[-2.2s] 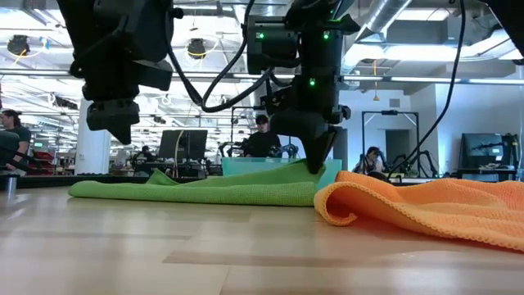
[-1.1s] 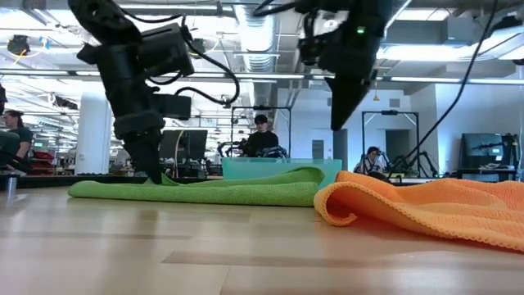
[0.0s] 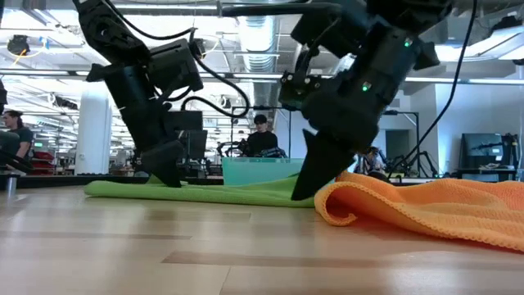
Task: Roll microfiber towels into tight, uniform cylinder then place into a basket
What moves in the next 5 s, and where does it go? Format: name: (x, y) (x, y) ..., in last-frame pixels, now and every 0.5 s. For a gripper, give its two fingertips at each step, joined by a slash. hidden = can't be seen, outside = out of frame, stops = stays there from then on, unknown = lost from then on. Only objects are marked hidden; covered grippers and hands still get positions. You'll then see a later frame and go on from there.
green microfiber towel: (215, 192) (206, 192) stops
orange microfiber towel: (442, 209) (443, 209) (445, 209) (447, 208) (448, 207) (446, 202) (444, 196) stops
robot's left gripper: (176, 192)/(176, 192) (172, 188)/(172, 188) (144, 183)/(144, 183) (144, 172)/(144, 172) (145, 171)/(145, 171) (145, 171)/(145, 171) (141, 174)/(141, 174) (217, 119)/(217, 119) (241, 96)/(241, 96) (268, 133)/(268, 133) (274, 183)/(274, 183)
robot's right gripper: (295, 204)/(297, 202) (288, 188)/(290, 187) (309, 173)/(311, 169) (398, 185)/(395, 177) (441, 212)/(437, 203) (428, 196)/(427, 188) (401, 142)/(404, 139) (370, 35)/(374, 39) (374, 28)/(377, 32) (368, 33)/(372, 37) (368, 34)/(372, 37)

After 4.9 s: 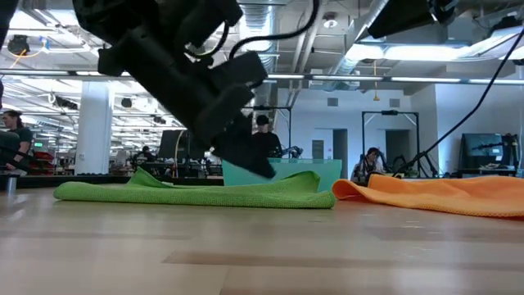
green microfiber towel: (203, 192) (210, 195) (195, 198) (180, 201) (168, 203) (170, 203) (172, 203) (185, 201) stops
robot's left gripper: (275, 175)/(275, 175) (232, 222)/(232, 222) (111, 164)/(111, 164) (180, 137)/(180, 137) (195, 172)/(195, 172) (202, 193)/(202, 193) (208, 189)/(208, 189) (217, 181)/(217, 181) (229, 155)/(229, 155) (204, 166)/(204, 166) (205, 165)/(205, 165)
robot's right gripper: (368, 33)/(372, 37) (368, 34)/(372, 37) (368, 34)/(372, 37) (368, 33)/(372, 37) (363, 39)/(368, 42) (360, 48)/(365, 51) stops

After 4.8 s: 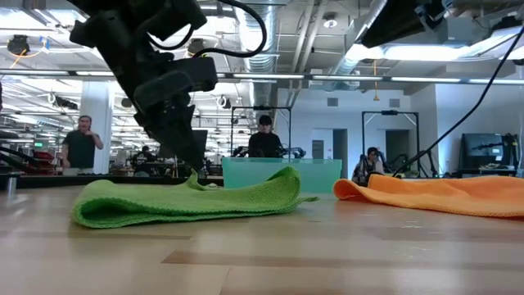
green microfiber towel: (185, 201) (185, 201) (185, 201) (194, 200) (202, 199) (203, 198) (203, 198) (197, 199) (166, 204) (135, 208) (123, 210)
robot's left gripper: (204, 166)/(204, 166) (207, 164)/(207, 164) (223, 169)/(223, 169) (221, 195)/(221, 195) (234, 185)/(234, 185) (233, 181)/(233, 181) (221, 135)/(221, 135) (216, 194)/(216, 194) (103, 228)/(103, 228) (197, 135)/(197, 135) (212, 187)/(212, 187)

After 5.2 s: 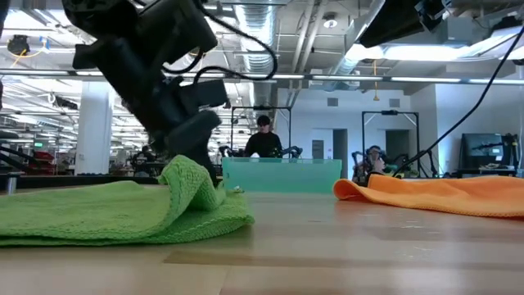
green microfiber towel: (123, 210) (123, 210) (123, 210) (141, 211) (164, 209) (194, 201) (201, 200) (201, 202) (195, 207) stops
robot's left gripper: (221, 183)/(221, 183) (231, 180)/(231, 180) (198, 146)/(198, 146) (169, 209)/(169, 209) (198, 207)/(198, 207) (228, 192)/(228, 192) (224, 166)/(224, 166) (250, 205)/(250, 205) (264, 189)/(264, 189) (204, 102)/(204, 102) (162, 155)/(162, 155)
robot's right gripper: (360, 43)/(364, 46) (360, 43)/(364, 46) (363, 45)/(366, 48) (364, 42)/(367, 46) (364, 42)/(367, 46) (364, 42)/(367, 46) (364, 42)/(367, 46) (364, 42)/(367, 46) (364, 42)/(367, 46) (365, 42)/(367, 46) (354, 26)/(357, 32)

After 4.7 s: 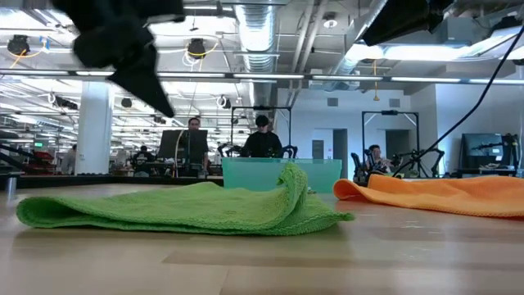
green microfiber towel: (192, 208) (192, 208) (215, 207) (227, 206) (221, 206) (221, 206) (222, 207) (230, 207) (240, 206) (245, 201) (247, 173)
robot's left gripper: (175, 117)/(175, 117) (156, 163)/(156, 163) (161, 210)/(161, 210) (171, 203)/(170, 203) (147, 144)/(147, 144) (136, 155)/(131, 154) (112, 162)/(75, 158) (108, 225)/(71, 234) (140, 213)/(127, 217) (112, 202)/(111, 202) (109, 136)/(109, 136)
robot's right gripper: (363, 40)/(365, 44) (355, 39)/(356, 45) (300, 32)/(300, 36) (307, 32)/(304, 40) (310, 88)/(293, 90) (326, 200)/(299, 178) (355, 242)/(322, 217) (347, 240)/(319, 217) (338, 233)/(324, 221) (343, 223)/(340, 221) (363, 178)/(362, 178)

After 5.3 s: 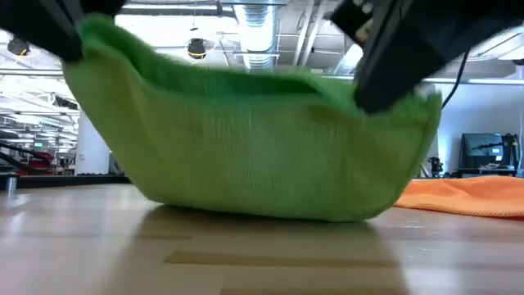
green microfiber towel: (250, 143) (255, 138) (256, 169) (259, 182) (262, 186) (265, 192) (265, 195) (265, 195) (265, 196) (261, 197) (260, 197)
robot's left gripper: (81, 46)/(81, 46) outside (176, 111)/(176, 111) (187, 140)/(187, 140) (185, 141)/(184, 144) (160, 153)/(152, 160) (203, 126)/(198, 129) (218, 124)/(217, 126) (199, 180)/(197, 184) (180, 193)/(174, 197) (205, 146)/(200, 149)
robot's right gripper: (372, 105)/(372, 105) (358, 12)/(357, 13) (330, 136)/(330, 136) (328, 163)/(328, 163) (317, 165)/(318, 164) (313, 167)/(316, 163) (331, 157)/(335, 148) (360, 178)/(358, 169) (331, 179)/(332, 173) (327, 205)/(330, 199) (338, 161)/(339, 155)

